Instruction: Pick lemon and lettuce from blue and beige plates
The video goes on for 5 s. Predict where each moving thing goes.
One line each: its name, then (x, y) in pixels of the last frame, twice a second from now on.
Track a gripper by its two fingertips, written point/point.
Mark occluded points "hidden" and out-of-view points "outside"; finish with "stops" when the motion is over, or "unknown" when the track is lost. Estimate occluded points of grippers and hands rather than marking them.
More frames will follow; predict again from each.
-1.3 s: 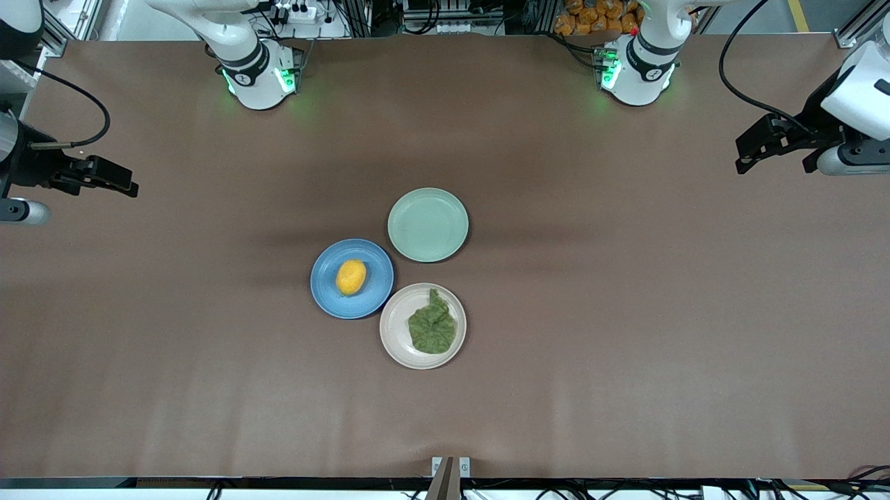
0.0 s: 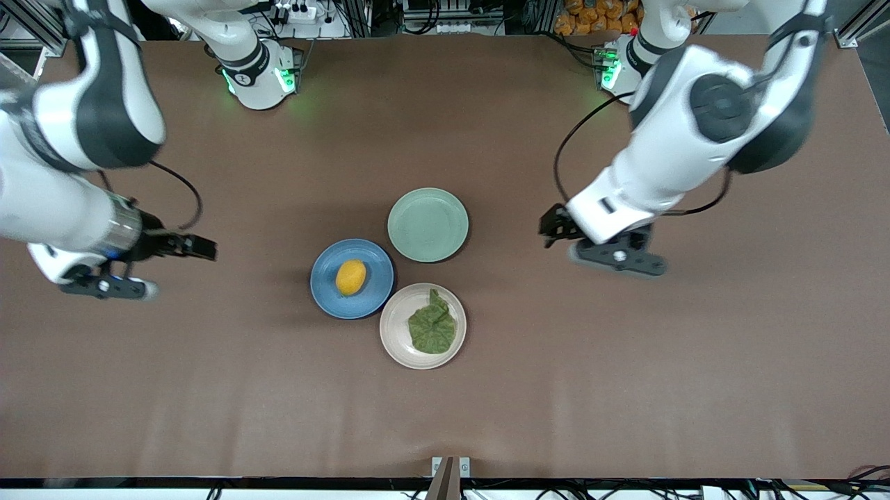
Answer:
yellow lemon: (350, 276) (350, 276) (350, 276) (351, 276) (353, 277) (317, 272) (239, 269) (217, 273) (221, 276) stops
green lettuce leaf: (432, 325) (432, 325) (432, 325) (432, 325) (432, 325) (432, 325) (432, 325) (432, 325) (437, 325) (445, 325) (453, 325)
robot's left gripper: (548, 245)/(598, 256) (485, 264)/(530, 277) (452, 301)/(493, 315) (428, 299)/(466, 314) (425, 300)/(460, 314) (421, 299)/(455, 314) (421, 299)/(455, 314) (420, 298)/(454, 313) (426, 303)/(449, 313) (443, 317)/(443, 317) (458, 310)/(459, 310)
robot's right gripper: (168, 252)/(214, 256) (262, 276)/(303, 285) (318, 275)/(356, 281) (327, 277)/(363, 283) (342, 277)/(366, 281) (321, 279)/(347, 284) (220, 278)/(246, 280) (203, 280)/(225, 282) (209, 277)/(232, 279) (194, 273)/(228, 277) (171, 261)/(208, 264)

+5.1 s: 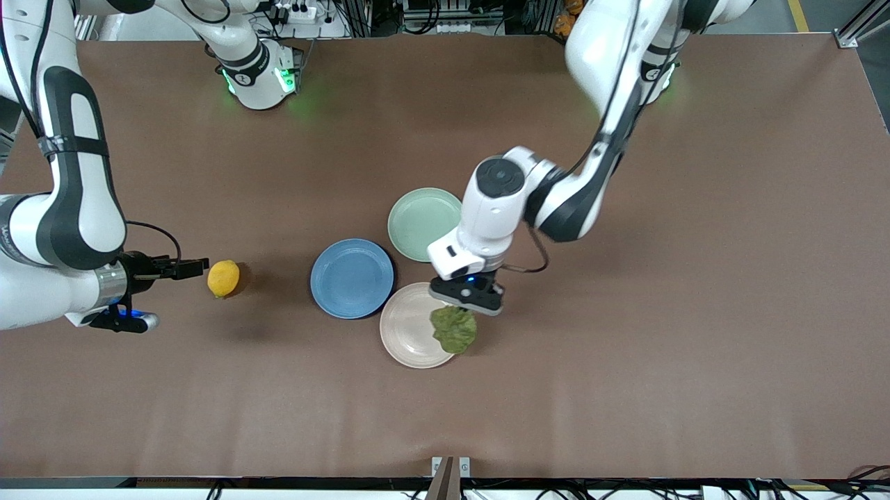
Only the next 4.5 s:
green lettuce leaf: (453, 325) (582, 315) (636, 302) (631, 311) stops
robot's left gripper: (464, 308)/(465, 308) (598, 292)/(599, 292) (655, 284)/(655, 285) (661, 291)/(671, 291) (700, 271)/(750, 272) (739, 220)/(800, 221) (774, 175)/(841, 174) (755, 172)/(822, 173) stops
robot's right gripper: (171, 259)/(207, 262) (164, 245)/(202, 247) (159, 235)/(201, 238) (139, 212)/(190, 215) (127, 196)/(178, 200) (115, 197)/(167, 202) stops

